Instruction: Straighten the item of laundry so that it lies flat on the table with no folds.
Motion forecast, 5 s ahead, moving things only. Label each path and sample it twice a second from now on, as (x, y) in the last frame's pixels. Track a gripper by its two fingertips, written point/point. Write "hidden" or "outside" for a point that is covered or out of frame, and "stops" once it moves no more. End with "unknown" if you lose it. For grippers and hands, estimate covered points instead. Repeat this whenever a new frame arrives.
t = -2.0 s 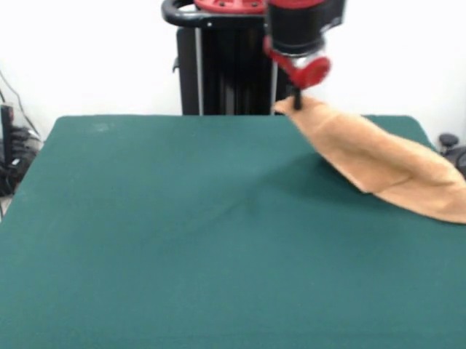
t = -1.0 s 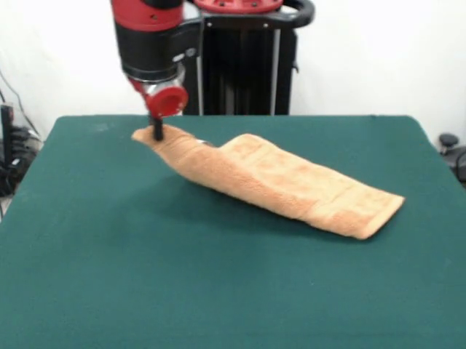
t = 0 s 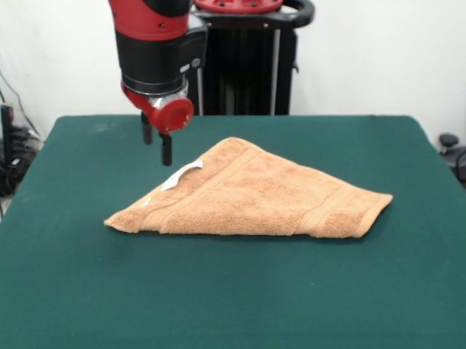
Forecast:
orange towel: (248, 198) (248, 198) (248, 198) (248, 198) (248, 198) (248, 198) (248, 198) (247, 196) (247, 196) (260, 187) (291, 166)
gripper: (163, 160)/(150, 144) (180, 163)/(166, 148) (221, 177)/(206, 163) (236, 186)/(220, 172) (234, 171)/(220, 158) (225, 171)/(213, 157) (225, 177)/(213, 163) (224, 175)/(219, 170) (222, 173)/(222, 173) (236, 163)/(236, 163) (282, 133)/(282, 133)

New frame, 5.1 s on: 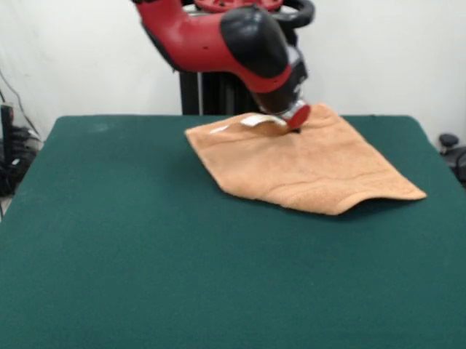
orange towel: (300, 159) (329, 146) (338, 141) (341, 140) (348, 139) (351, 141) (351, 143) stops
gripper: (300, 126)/(300, 126) (334, 109)/(334, 109) (340, 101)/(340, 101) (345, 102)/(345, 102) (358, 105)/(358, 105) (366, 106)/(357, 101) (364, 108)/(349, 99) (329, 109)/(315, 99) (309, 129)/(297, 117) (297, 149)/(287, 138) (304, 149)/(294, 138)

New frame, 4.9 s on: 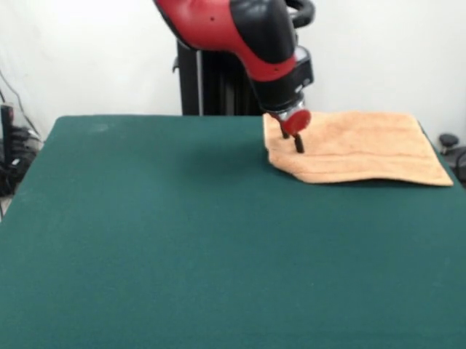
orange towel: (352, 144) (358, 145) (358, 145) (354, 146) (342, 148) (291, 162) (240, 181) (193, 199) (194, 200) stops
gripper: (301, 149)/(291, 138) (305, 146)/(305, 146) (303, 146)/(303, 146) (295, 148)/(295, 148) (279, 153)/(279, 153) (229, 167)/(229, 167) (169, 182)/(169, 182) (125, 202)/(120, 193) (138, 221)/(130, 206) (153, 222)/(143, 208) (193, 215)/(180, 201)

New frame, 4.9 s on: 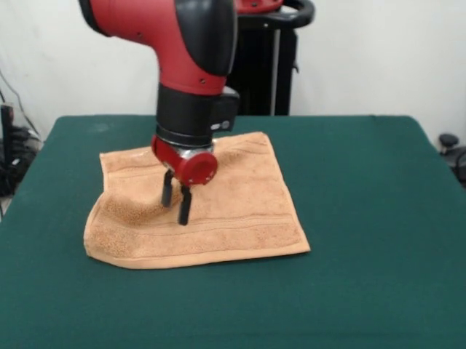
gripper: (177, 220)/(166, 206) (223, 196)/(208, 181) (214, 191)/(200, 175) (210, 197)/(196, 181) (188, 191)/(176, 175) (158, 184)/(148, 168) (179, 200)/(170, 186) (229, 204)/(217, 192) (277, 211)/(262, 199) (294, 222)/(279, 209) (292, 225)/(277, 211)

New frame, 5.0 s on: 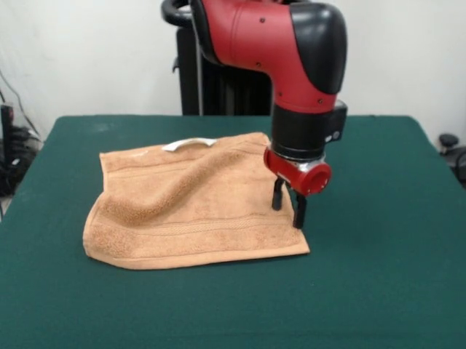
orange towel: (195, 202) (194, 203) (194, 203) (195, 203) (196, 203) (201, 207) (226, 212) (238, 210) stops
gripper: (292, 225)/(277, 211) (278, 217)/(275, 214) (276, 215)/(276, 215) (279, 215)/(279, 215) (280, 215)/(280, 215) (285, 215)/(285, 215) (318, 215)/(318, 215) (337, 212)/(334, 210) (368, 210)/(351, 197) (368, 201)/(351, 188) (369, 170)/(351, 158)

